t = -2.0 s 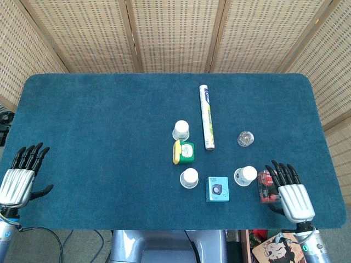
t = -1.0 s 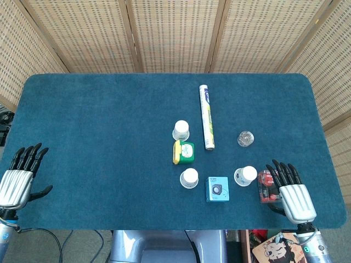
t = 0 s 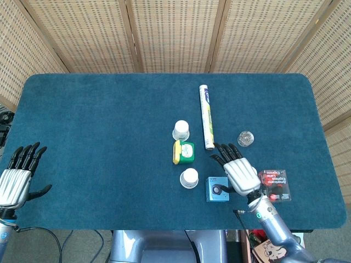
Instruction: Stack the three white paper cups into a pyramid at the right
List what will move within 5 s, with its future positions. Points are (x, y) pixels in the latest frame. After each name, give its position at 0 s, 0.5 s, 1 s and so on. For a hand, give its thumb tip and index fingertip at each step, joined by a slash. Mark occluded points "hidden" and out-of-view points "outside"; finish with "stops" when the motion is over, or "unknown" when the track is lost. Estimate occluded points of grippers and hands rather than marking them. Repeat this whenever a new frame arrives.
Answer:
white paper cup: (189, 178) (189, 178) (189, 178) (189, 178) (189, 181) (188, 179) (201, 161) (219, 155) (234, 159) (234, 165) (232, 171)
left robot hand: (51, 185)/(46, 147) (52, 185)/(47, 147) (52, 185)/(47, 147) (53, 186)/(49, 147) (53, 186)/(49, 147) (53, 186)/(49, 147) (54, 186)/(50, 148) (54, 187)/(51, 149) stops
right robot hand: (215, 186)/(211, 156) (206, 185)/(193, 158) (202, 184)/(188, 160) (200, 184)/(189, 163) (198, 186)/(189, 167) (197, 185)/(187, 163) (209, 170)/(202, 149) (225, 165)/(221, 144) (238, 168)/(237, 149) (238, 174)/(237, 154) (236, 179)/(235, 160)

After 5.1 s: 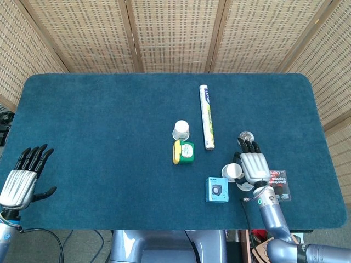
right robot hand: (236, 180)/(235, 161) (231, 185)/(229, 166) (232, 186)/(228, 163) (229, 184)/(223, 155) (218, 175)/(210, 144) (204, 160)/(194, 129) (193, 146)/(183, 116) (186, 141)/(176, 114) (186, 139)/(177, 115) (186, 139)/(178, 118) (185, 139)/(179, 120)

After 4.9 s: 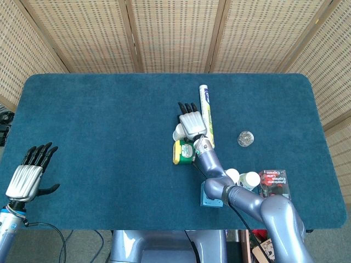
white paper cup: (182, 133) (181, 130) (187, 124) (208, 130) (232, 147) (246, 157) (249, 165) (248, 173) (244, 174) stops
left robot hand: (59, 185)/(58, 147) (60, 185)/(58, 148) (62, 187)/(62, 150) (66, 190)/(67, 153) (68, 193)/(70, 155) stops
right robot hand: (185, 139)/(179, 120) (185, 136)/(178, 117) (193, 132)/(186, 112) (214, 138)/(208, 118) (238, 156)/(234, 135) (252, 166)/(249, 145) (254, 175)/(252, 153) (253, 182)/(251, 161) (248, 182)/(247, 161) (247, 184)/(246, 162) (246, 183)/(244, 149)

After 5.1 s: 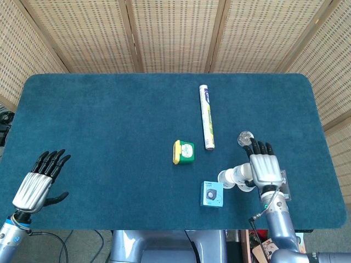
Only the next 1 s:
right robot hand: (246, 182)/(244, 147) (255, 182)/(254, 143) (259, 175)/(260, 135)

